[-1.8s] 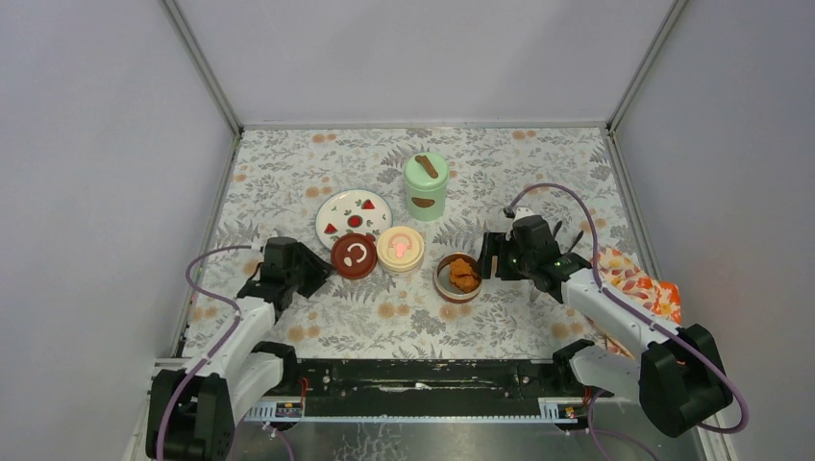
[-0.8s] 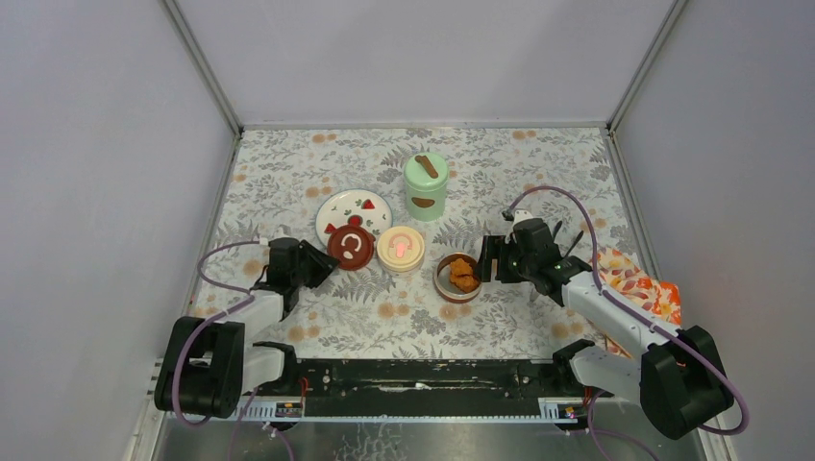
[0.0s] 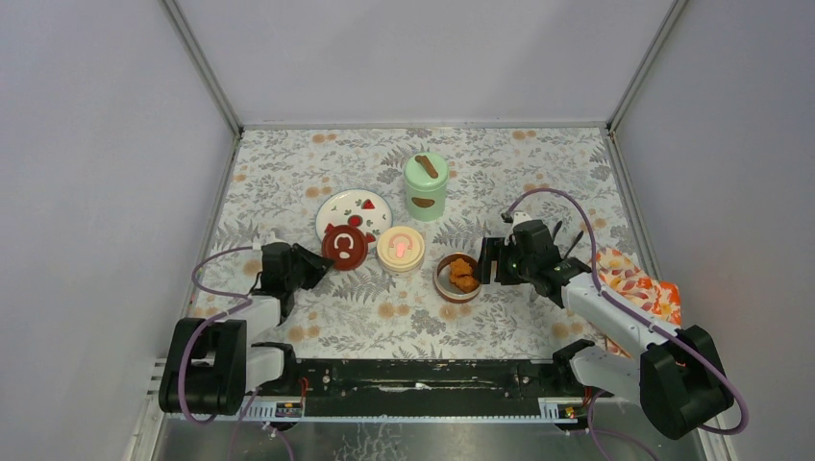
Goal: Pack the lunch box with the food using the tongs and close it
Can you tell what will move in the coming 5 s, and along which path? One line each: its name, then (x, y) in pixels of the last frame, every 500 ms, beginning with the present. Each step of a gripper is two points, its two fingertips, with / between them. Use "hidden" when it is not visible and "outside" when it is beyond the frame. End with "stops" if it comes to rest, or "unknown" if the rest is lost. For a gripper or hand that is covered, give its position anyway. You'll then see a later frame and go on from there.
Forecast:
dark red round lid: (344, 247) (349, 243) (352, 239) (373, 242) (398, 247) (428, 254) (444, 260) (447, 262) (447, 262) (452, 264) (451, 269)
robot's left gripper: (330, 262)/(332, 259) (332, 257)/(333, 255) (335, 253)/(336, 251) (347, 254)/(348, 253) (374, 257)/(375, 256) (407, 263)/(408, 262) (422, 265)/(423, 264) (423, 266)/(424, 265) (423, 267)/(424, 266) (413, 259)/(429, 251) (412, 267)/(430, 259)
robot's right gripper: (473, 273)/(498, 272) (471, 276)/(496, 275) (461, 277)/(484, 277) (455, 275)/(477, 275) (453, 254)/(474, 253) (452, 253)/(472, 254) (461, 265)/(480, 267) (457, 267)/(468, 269) (461, 267)/(465, 268) (466, 267)/(470, 270) (465, 273)/(468, 277)

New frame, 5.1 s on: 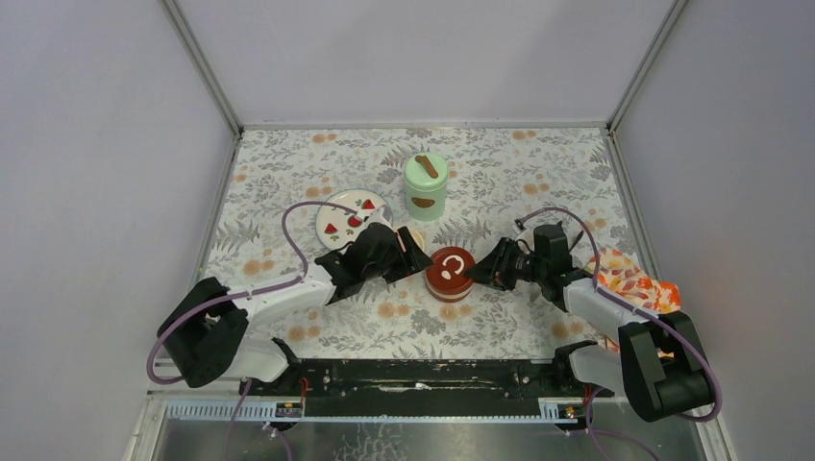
robot's left gripper: (414, 267)/(432, 260) (421, 266)/(436, 260) (424, 269)/(437, 264) (427, 270)/(438, 267) (426, 273)/(436, 270) (428, 274)/(437, 271) stops

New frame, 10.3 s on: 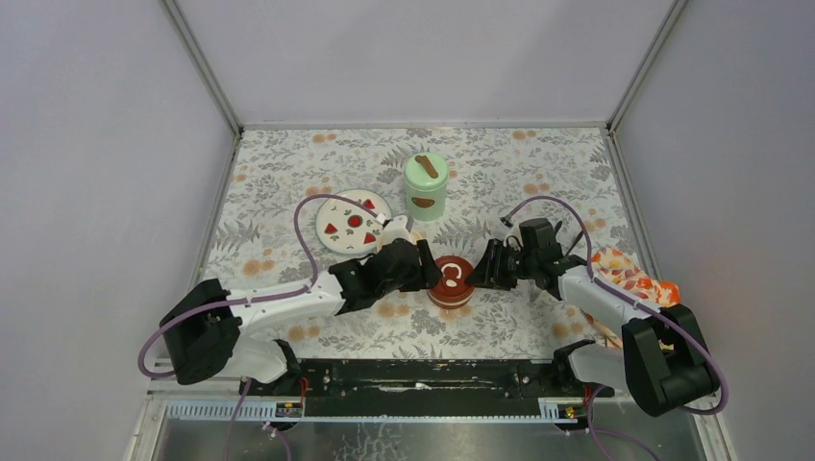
dark red round lid: (451, 278) (437, 285) (429, 289) stops
red steel bowl with food: (450, 284) (437, 290) (429, 294) stops
robot's left gripper: (420, 274)/(441, 272) (413, 274)/(434, 270) (397, 280)/(419, 275) (399, 286)/(418, 284) (406, 285)/(417, 284) (403, 287)/(418, 285) (393, 294)/(416, 288) (399, 294)/(421, 289) (408, 301)/(428, 292) (409, 293)/(431, 286) (405, 293)/(422, 286)
robot's right gripper: (466, 281)/(474, 283) (458, 276)/(463, 277) (443, 272)/(453, 271) (451, 287)/(463, 290) (446, 286)/(454, 289) stops

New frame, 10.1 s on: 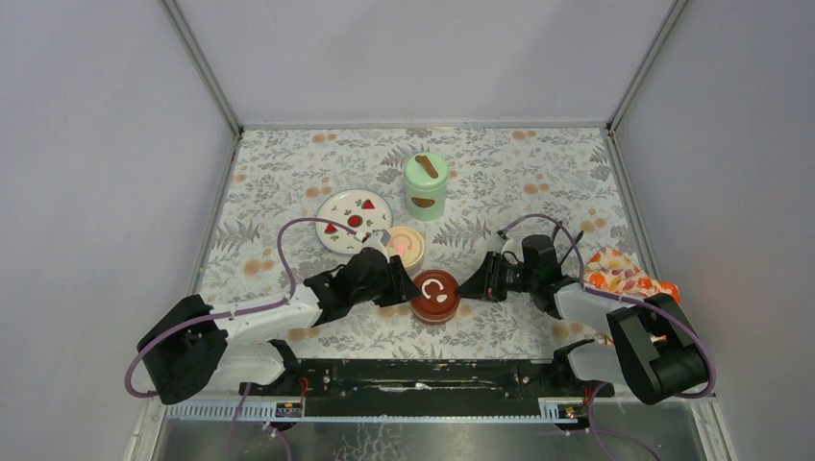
robot's left gripper: (410, 294)/(421, 291) (410, 293)/(420, 291) (409, 293)/(419, 290) (409, 294)/(421, 292) (409, 295)/(423, 292) (402, 292)/(423, 290) (404, 289)/(424, 288) (411, 297)/(427, 296) (412, 296)/(426, 295) (416, 286)/(426, 286) (400, 278)/(421, 278)
robot's right gripper: (457, 291)/(459, 292) (457, 291)/(462, 294) (458, 283)/(463, 286) (456, 288)/(463, 289) (457, 288)/(464, 288) (452, 274)/(462, 272) (452, 275)/(461, 273) (453, 284)/(462, 282) (456, 281)/(463, 278) (461, 285)/(465, 284) (460, 292)/(468, 289)

